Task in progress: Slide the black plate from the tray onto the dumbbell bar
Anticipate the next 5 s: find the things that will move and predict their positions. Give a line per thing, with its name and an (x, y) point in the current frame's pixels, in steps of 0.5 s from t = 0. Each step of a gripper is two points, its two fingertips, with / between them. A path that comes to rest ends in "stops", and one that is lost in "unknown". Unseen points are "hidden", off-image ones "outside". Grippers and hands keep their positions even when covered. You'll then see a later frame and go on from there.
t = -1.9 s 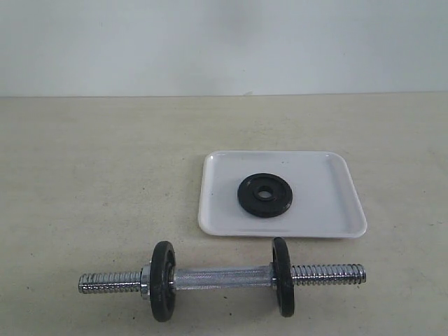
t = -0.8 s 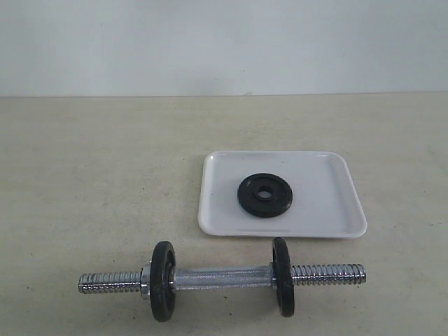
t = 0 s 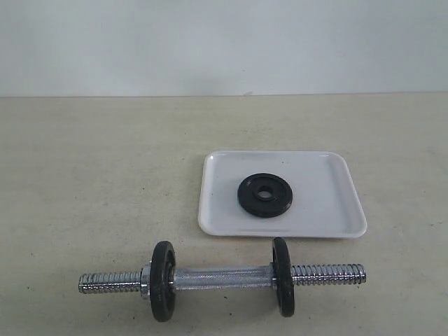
robot's left gripper: outside outside outside outside outside outside outside outside outside outside outside/(31, 212)

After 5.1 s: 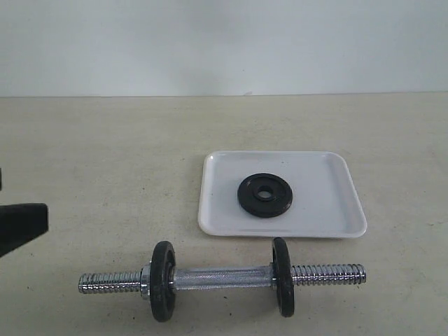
robot's left gripper: (0, 183)/(43, 221) (60, 211)/(85, 246) (57, 199)/(82, 218) (40, 169)/(52, 180) (97, 229)/(96, 251) (140, 243)/(137, 266) (206, 216)/(209, 235) (211, 224)/(228, 278) (223, 235)/(243, 296) (220, 260)/(238, 318) (230, 253)/(252, 299)
robot's right gripper: outside outside outside outside (447, 229)/outside (446, 228)/(447, 227) (446, 227)/(447, 227) (443, 227)/(445, 227) (439, 225)/(441, 225) stops

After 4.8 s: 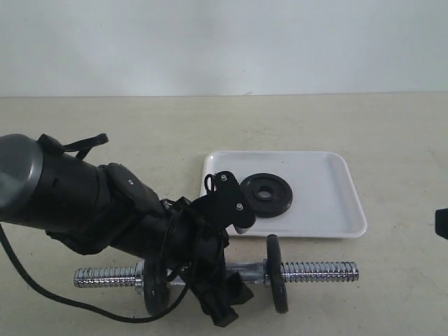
chrome dumbbell bar with black plates: (216, 274) (216, 272) (216, 267) (216, 265) (214, 266) (210, 268) (208, 269) (208, 269) (210, 273) (209, 275) (201, 267)
robot's left gripper: (230, 252)/(251, 301) (231, 256)/(250, 297) (228, 252)/(248, 292) (228, 252)/(248, 292) (228, 252)/(248, 292) (228, 253)/(248, 292) (233, 263)/(241, 278) (233, 263)/(242, 279) (239, 273)/(247, 290) (240, 271)/(248, 288) (248, 234)/(257, 251)

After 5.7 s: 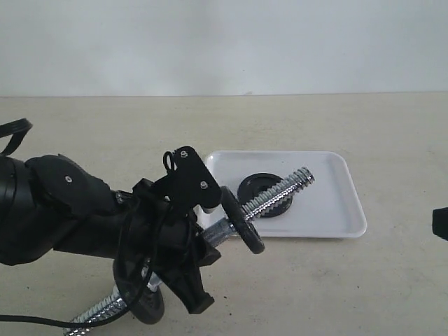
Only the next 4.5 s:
chrome dumbbell bar with black plates: (189, 255) (160, 234) (112, 234) (101, 233) (100, 233) (100, 232) (101, 233) (102, 234) stops
robot's left gripper: (211, 236)/(220, 253) (179, 211)/(191, 224) (119, 216)/(134, 226) (115, 211)/(129, 222) (113, 211)/(128, 222) (113, 211)/(128, 222) (114, 211)/(128, 222) (114, 211)/(129, 222) (119, 211)/(133, 222) (119, 211)/(133, 222)
robot's right gripper: (434, 224)/(435, 224) (433, 224)/(435, 223) (433, 224)/(435, 223) (433, 223)/(435, 223) (430, 240)/(431, 240) (421, 233)/(430, 233) (384, 233)/outside (364, 219)/(440, 218) (288, 173)/(349, 160) (278, 202)/(304, 184)

